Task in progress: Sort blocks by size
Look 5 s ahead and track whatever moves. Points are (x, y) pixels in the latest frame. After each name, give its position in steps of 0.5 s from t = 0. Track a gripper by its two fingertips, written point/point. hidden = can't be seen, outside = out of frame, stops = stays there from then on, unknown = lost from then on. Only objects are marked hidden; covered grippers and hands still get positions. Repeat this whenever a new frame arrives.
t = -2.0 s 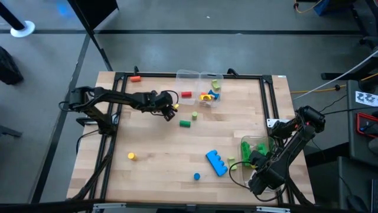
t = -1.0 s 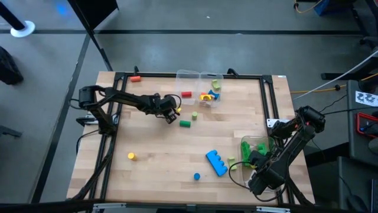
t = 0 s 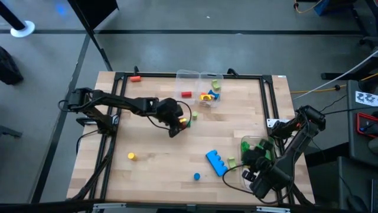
red arch block: (183, 124) (196, 107) (206, 93) (210, 85) (208, 83) (207, 83) (207, 83) (207, 83) (207, 83) (207, 83) hidden
robot's left gripper: (183, 126)/(184, 126) (198, 113)/(198, 113) (207, 92)/(207, 93) (211, 86)/(212, 88) (209, 86)/(210, 89) (206, 87)/(208, 91) (202, 92)/(203, 97) (201, 93)/(203, 97) (199, 90)/(200, 94) (179, 85)/(181, 89) (155, 86)/(157, 91)
robot's right gripper: (246, 157)/(249, 151) (237, 153)/(238, 147) (229, 155)/(229, 149) (227, 154)/(227, 147) (227, 156)/(227, 150) (229, 161)/(228, 155) (232, 161)/(232, 155) (232, 161)/(232, 156) (232, 157)/(231, 156) (225, 142)/(225, 140) (222, 117)/(222, 115)

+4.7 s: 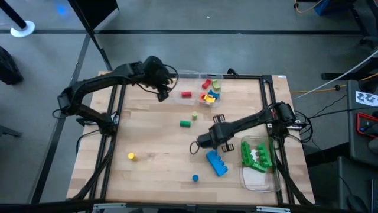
robot's left gripper: (169, 84)/(170, 88) (150, 79)/(152, 84) (143, 70)/(145, 74) (136, 75)/(139, 79) (136, 76)/(138, 79) (136, 77)/(138, 80) (135, 83)/(138, 86) (135, 85)/(138, 87) (141, 83)/(143, 85) (156, 81)/(158, 83) (181, 83)/(182, 86)
robot's right gripper: (224, 132)/(224, 130) (220, 107)/(220, 105) (212, 88)/(212, 86) (207, 82)/(207, 81) (206, 84)/(206, 82) (206, 86)/(206, 81) (212, 86)/(213, 80) (206, 87)/(207, 81) (204, 113)/(203, 107) (205, 132)/(203, 126) (199, 132)/(197, 126)

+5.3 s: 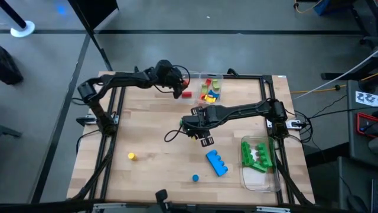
robot's left gripper: (186, 83)/(187, 86) (183, 80)/(186, 86) (177, 81)/(180, 88) (162, 81)/(165, 89) (157, 86)/(160, 93) stops
robot's right gripper: (199, 132)/(197, 126) (198, 132)/(196, 126) (193, 119)/(192, 113) (193, 117)/(191, 111) (193, 115)/(192, 109) (195, 115)/(194, 109) (197, 113)/(196, 107) (196, 114)/(195, 108) (198, 115)/(197, 109) stops

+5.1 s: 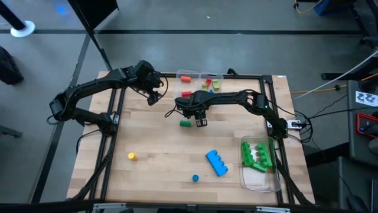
red cylinder: (187, 94) (187, 94) (187, 94) hidden hidden hidden hidden (179, 88) stops
robot's left gripper: (159, 88)/(161, 95) (159, 88)/(161, 95) (159, 87)/(161, 95) (158, 87)/(160, 94) (158, 87)/(160, 94) (153, 101)/(155, 108) (135, 123)/(139, 130) (130, 137)/(134, 145) (130, 151)/(135, 158) stops
robot's right gripper: (200, 114)/(199, 109) (199, 116)/(199, 110) (199, 115)/(198, 110) (191, 105)/(190, 100) (185, 94)/(184, 89) (188, 89)/(188, 82) (190, 90)/(190, 82) (197, 93)/(197, 85) (200, 96)/(200, 89) stops

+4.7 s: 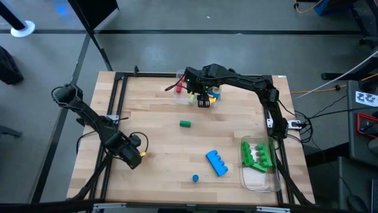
yellow cylinder: hidden hidden hidden hidden hidden hidden (184, 86) (184, 88) (184, 91) (184, 94) (183, 94)
robot's left gripper: (129, 153)/(134, 159) (131, 151)/(136, 157) (132, 152)/(137, 158) (133, 153)/(136, 157) (148, 155)/(150, 158) (174, 131)/(176, 135) (183, 89)/(185, 93) (184, 83)/(187, 87) (183, 83)/(187, 88) (182, 84)/(186, 90) (181, 87)/(185, 92)
robot's right gripper: (200, 97)/(201, 89) (201, 97)/(201, 89) (205, 99)/(205, 91) (213, 97)/(213, 89) (218, 96)/(219, 87) (216, 114)/(216, 105) (214, 134)/(212, 124) (200, 160)/(197, 151) (200, 172)/(197, 163) (200, 175)/(197, 166) (201, 179)/(198, 171)

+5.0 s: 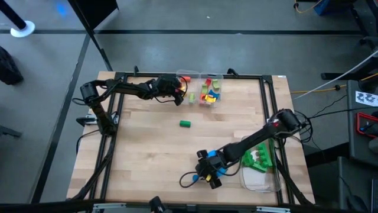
blue cylinder: (196, 178) (194, 177) (194, 176) (193, 175) (192, 173) (188, 161) hidden hidden hidden hidden (184, 85)
robot's left gripper: (181, 87)/(185, 92) (181, 87)/(185, 92) (182, 88)/(185, 94) (183, 89)/(186, 95) (183, 88)/(186, 94) (179, 83)/(182, 89) (169, 82)/(173, 88) (164, 87)/(167, 94) (164, 90)/(167, 96) (170, 101)/(171, 108) (180, 114)/(180, 121)
robot's right gripper: (201, 179)/(198, 171) (197, 180)/(194, 172) (194, 181)/(190, 173) (194, 179)/(191, 174) (193, 176)/(190, 172) (188, 165)/(185, 161) (178, 145)/(176, 140) (173, 105)/(173, 100) (184, 87)/(185, 81) (185, 87)/(187, 80) (194, 89)/(196, 82)

